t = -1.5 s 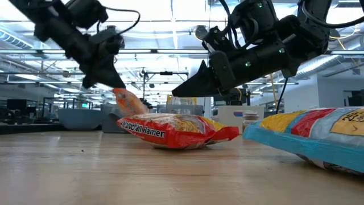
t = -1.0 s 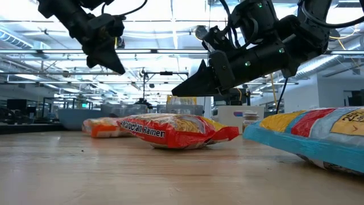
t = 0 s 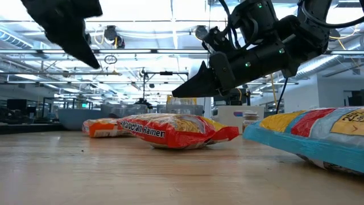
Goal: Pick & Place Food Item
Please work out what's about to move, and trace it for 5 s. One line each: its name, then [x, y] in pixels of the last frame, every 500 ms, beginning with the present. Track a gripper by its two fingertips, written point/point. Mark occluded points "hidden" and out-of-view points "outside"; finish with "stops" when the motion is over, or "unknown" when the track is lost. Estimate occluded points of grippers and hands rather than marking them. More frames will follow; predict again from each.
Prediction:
orange ramen packet: [109, 128] [109, 128] [109, 128] [109, 128] [109, 128] [109, 128] [109, 128] [109, 128] [110, 128] [113, 127] [115, 117]
robot's left gripper: [101, 68]/[100, 66] [102, 17]/[100, 14] [102, 53]/[101, 53] [105, 70]/[107, 65] [111, 78]/[117, 64] [109, 94]/[115, 94] [106, 80]/[106, 96] [96, 98]/[94, 120] [94, 113]/[93, 135] [97, 118]/[98, 129] [95, 115]/[95, 115]
robot's right gripper: [173, 95]/[178, 96] [172, 91]/[176, 94] [185, 85]/[185, 83] [206, 111]/[200, 104] [238, 120]/[226, 114] [266, 68]/[253, 72] [269, 61]/[257, 67] [271, 63]/[258, 69] stops

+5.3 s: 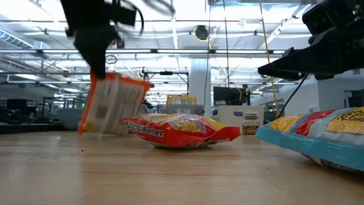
orange ramen packet: [114, 104] [128, 87] [143, 69] [155, 55] [161, 52] [165, 50] [164, 50] [164, 51] [164, 51] [163, 52] [163, 54]
robot's left gripper: [97, 78]/[97, 78] [110, 43]/[110, 43] [130, 33]/[130, 33] [150, 25]/[150, 25] [153, 24]/[153, 24] [157, 21]/[157, 21] [157, 21]/[157, 21] [157, 21]/[157, 21] [157, 21]/[157, 21] [157, 21]/[157, 21] [156, 24]/[157, 23]
robot's right gripper: [271, 66]/[258, 72] [267, 68]/[256, 73] [225, 35]/[219, 46] [186, 15]/[186, 30] [169, 2]/[171, 20] [168, 21]/[172, 35] [169, 14]/[172, 26] [169, 14]/[171, 24] [170, 16]/[171, 21] [171, 17]/[171, 17] [170, 21]/[170, 21]

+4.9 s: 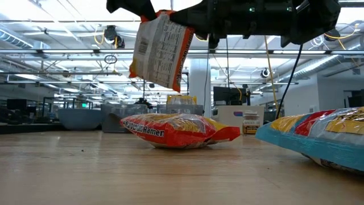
orange ramen packet: [162, 52] [167, 63] [172, 67] [173, 46] [169, 43] [168, 42] [167, 42] [164, 46] [155, 55] [164, 55] [173, 65]
robot's left gripper: [156, 22]/[157, 21] [158, 29]/[159, 19] [151, 21]/outside [161, 9]/outside [163, 20]/[160, 4] [166, 26]/[164, 15] [169, 21]/[169, 16] [169, 17]/[169, 16] [160, 31]/[160, 31] [165, 40]/[165, 40] [171, 44]/[171, 44]
robot's right gripper: [170, 19]/[170, 19] [171, 37]/[171, 37] [178, 31]/[178, 31] [174, 10]/[174, 10] [171, 13]/[171, 13] [171, 7]/[171, 7] [171, 9]/[171, 9] [171, 12]/[171, 12] [171, 15]/[173, 21] [187, 29]/[190, 35] [223, 53]/[224, 61]

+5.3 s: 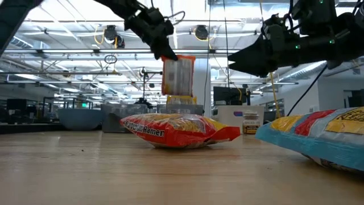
orange ramen packet: [178, 76] [180, 86] [180, 90] [181, 95] [181, 101] [180, 106] [180, 108] [180, 112] stops
robot's left gripper: [177, 59]/[177, 59] [178, 70]/[178, 70] [178, 72]/[178, 72] [179, 80]/[179, 80] [180, 85]/[180, 85] [178, 91]/[178, 91] [179, 92]/[179, 92] [179, 92]/[180, 92] [180, 90]/[181, 88] [168, 84]/[172, 81] [168, 58]/[172, 55]
robot's right gripper: [228, 59]/[229, 66] [228, 61]/[229, 69] [228, 62]/[229, 69] [228, 62]/[229, 69] [228, 65]/[230, 71] [228, 66]/[230, 72] stops

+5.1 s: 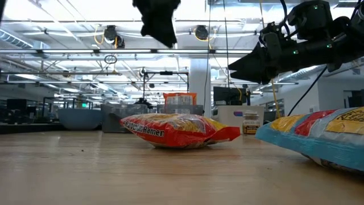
robot's left gripper: [171, 48]/[175, 45] [170, 34]/[172, 24] [160, 26]/[160, 14] [160, 35]/[160, 24] [161, 33]/[162, 24] [163, 23]/[164, 15] [126, 7]/outside [101, 29]/[94, 18] [114, 54]/[109, 43] [130, 86]/[129, 75] [140, 107]/[141, 96]
robot's right gripper: [228, 67]/[230, 75] [230, 75]/[232, 83] [233, 83]/[233, 94] [227, 67]/[227, 77] [226, 68]/[227, 77] [225, 70]/[227, 79] [225, 70]/[227, 80] [215, 75]/[215, 82] [218, 73]/[211, 83] [228, 68]/[223, 76] [220, 90]/[217, 92]

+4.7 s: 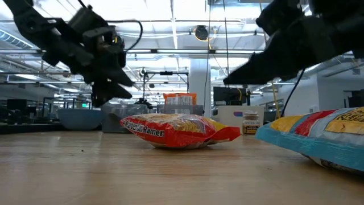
red ramen packet: [179, 130] [179, 130] [179, 130] [179, 130] [179, 130] [178, 130] [178, 130] [178, 130] [178, 131] [176, 127] [173, 119]
robot's left gripper: [132, 96]/[132, 85] [151, 109]/[153, 99] [165, 121]/[167, 110] [161, 124]/[163, 112] [160, 125]/[162, 113] [158, 127]/[160, 116] [158, 127]/[160, 115] [157, 127]/[159, 115] [157, 124]/[158, 117] [161, 118]/[161, 117] [157, 94]/[157, 94]
robot's right gripper: [229, 79]/[224, 84] [217, 90]/[214, 92] [215, 90]/[213, 90] [210, 94]/[210, 91] stops

